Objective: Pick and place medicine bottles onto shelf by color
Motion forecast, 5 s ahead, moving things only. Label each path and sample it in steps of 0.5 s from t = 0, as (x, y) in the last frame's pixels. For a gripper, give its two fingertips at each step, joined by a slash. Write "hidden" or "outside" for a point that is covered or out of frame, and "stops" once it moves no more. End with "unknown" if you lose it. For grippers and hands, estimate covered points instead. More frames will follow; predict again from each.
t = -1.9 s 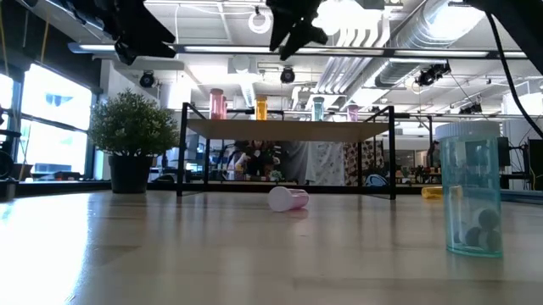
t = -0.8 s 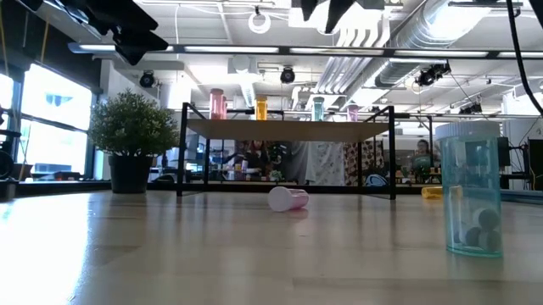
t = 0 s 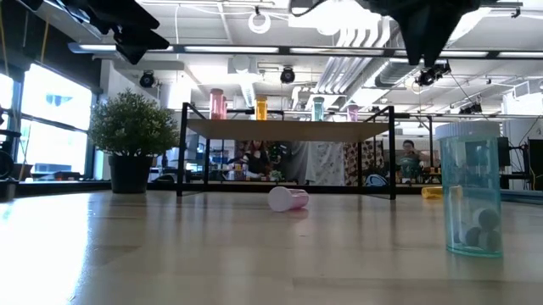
robot's left gripper: (168, 45)/(158, 27) (171, 55)/(168, 38) (172, 59)/(172, 43) (172, 62)/(174, 48) (172, 63)/(174, 54) stops
robot's right gripper: (413, 67)/(427, 68) (420, 58)/(435, 62) (407, 66)/(423, 69) (412, 103)/(428, 104) (411, 133)/(427, 132) (419, 164)/(435, 162) (423, 187)/(439, 187) (424, 184)/(440, 185) (431, 188)/(447, 189) (439, 188)/(455, 189) (438, 201)/(454, 203)

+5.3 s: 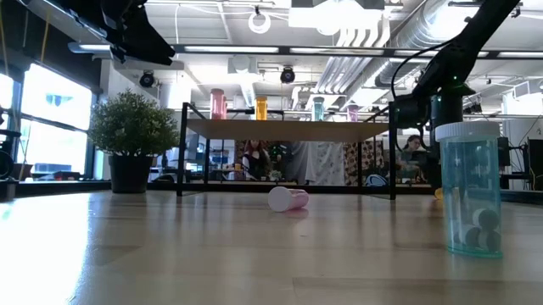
orange medicine bottle: (451, 194) (450, 190) (436, 154) (409, 104) (378, 56) (338, 32) (302, 43) (275, 67) (259, 89) (260, 101) (262, 104)
robot's right gripper: (442, 202)/(456, 203) (446, 196)/(454, 197) (424, 160)/(431, 163) (397, 112)/(403, 116) (370, 59)/(374, 64) (329, 29)/(333, 34) (288, 32)/(293, 37) (265, 65)/(269, 69) (252, 89)/(258, 92) (255, 106)/(261, 109) (254, 108)/(260, 111)

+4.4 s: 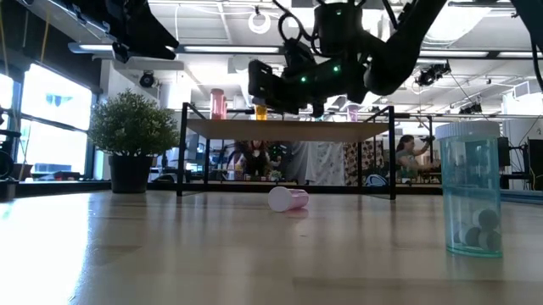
robot's right gripper: (255, 100)/(261, 103) (253, 108)/(259, 110) (255, 110)/(261, 112) (256, 111)/(261, 114) (251, 108)/(256, 110) (252, 111)/(257, 113) (252, 114)/(258, 116) (250, 112)/(261, 116) (243, 117)/(255, 120) (245, 117)/(258, 120) (254, 116)/(267, 118)

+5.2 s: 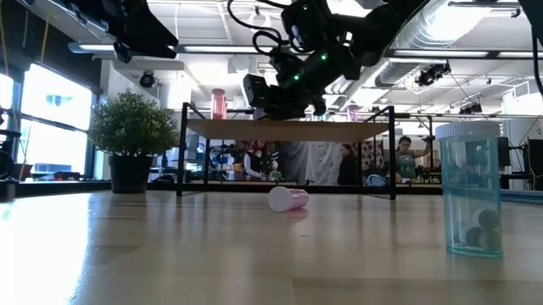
robot's left gripper: (176, 55)/(178, 44) (176, 55)/(178, 44) (176, 55)/(178, 44) (176, 56)/(178, 45) (176, 54)/(177, 42) (173, 45)/(171, 25) (164, 32)/(159, 5) (156, 23)/outside (152, 18)/outside (152, 20)/outside (154, 21)/outside
robot's right gripper: (255, 117)/(268, 119) (253, 117)/(266, 120) (252, 117)/(265, 120) (268, 107)/(281, 111) (303, 31)/(314, 45) outside/(341, 16) outside/(425, 23) outside/(474, 27) (498, 12)/(475, 62) (503, 117)/(466, 144) (453, 153)/(428, 171)

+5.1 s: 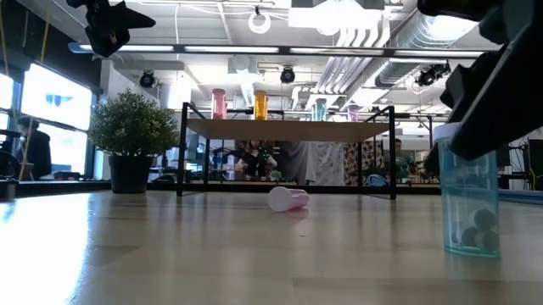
teal medicine bottle with pills: (468, 188) (445, 177) (370, 128) (293, 77) (307, 53) (332, 29) (344, 46) (333, 64) (332, 86) (325, 103) (322, 106)
robot's left gripper: (154, 22)/outside (153, 23)/outside (154, 22)/outside (153, 19)/outside (153, 19)/outside (155, 20)/outside (161, 27)/(155, 1) (166, 34)/(162, 10) stops
robot's right gripper: (453, 154)/(431, 170) (446, 158)/(436, 169) (343, 93)/(349, 112) (278, 63)/(289, 74) (274, 25)/(284, 33) (326, 20)/(333, 25) (336, 40)/(342, 43) (327, 64)/(333, 67) (325, 80)/(330, 83) (318, 95)/(323, 98) (314, 101)/(319, 103)

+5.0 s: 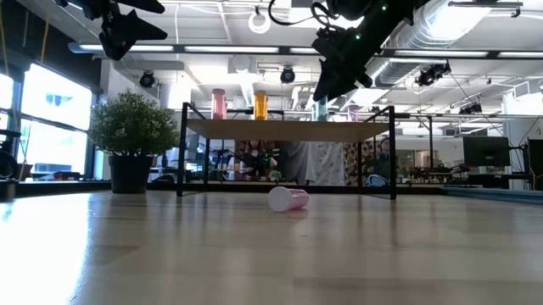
robot's left gripper: (167, 35)/(164, 12) (167, 35)/(164, 12) (167, 35)/(164, 12) (166, 36)/(164, 13) (166, 36)/(164, 13) (167, 35)/(163, 12) (176, 9)/outside (216, 33)/(194, 29) (267, 81)/(246, 87) (281, 114)/(281, 102) (291, 135)/(305, 116)
robot's right gripper: (314, 101)/(319, 103) (315, 101)/(320, 104) (314, 102)/(323, 106) (313, 101)/(324, 106) (315, 91)/(327, 98) (321, 64)/(333, 74) (317, 9)/(328, 30) outside outside outside outside

